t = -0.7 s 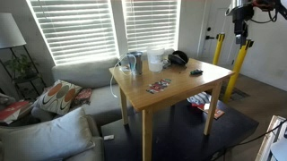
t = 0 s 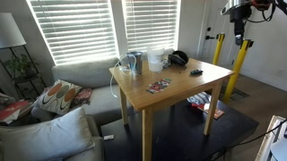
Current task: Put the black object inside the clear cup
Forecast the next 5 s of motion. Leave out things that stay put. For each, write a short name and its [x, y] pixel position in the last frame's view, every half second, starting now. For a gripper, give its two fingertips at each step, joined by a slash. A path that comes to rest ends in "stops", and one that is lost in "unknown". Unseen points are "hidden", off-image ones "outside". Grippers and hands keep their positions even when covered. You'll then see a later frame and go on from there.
small black and green object: [196, 72] [196, 72] [196, 72] [196, 72] [196, 72] [196, 72] [196, 72] [196, 72] [190, 62] [182, 49] [173, 38]
gripper: [240, 45]/[239, 44] [237, 46]/[243, 49] [227, 51]/[235, 56] [217, 53]/[227, 59] [203, 59]/[215, 65] [197, 64]/[208, 69] [192, 68]/[203, 73] [192, 71]/[197, 74] [192, 71]/[196, 73] [181, 54]/[184, 56] [170, 37]/[172, 39]

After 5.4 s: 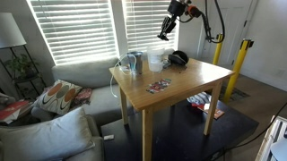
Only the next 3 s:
small black and green object: [163, 38] [156, 45] [156, 52] [155, 58] [155, 65] [155, 67] [156, 67]
gripper: [161, 38]/[162, 39] [154, 45]/[155, 47] [154, 52]/[154, 54] [155, 56]/[155, 58] [153, 53]/[153, 56] [152, 47]/[152, 51] [166, 42]/[167, 45]

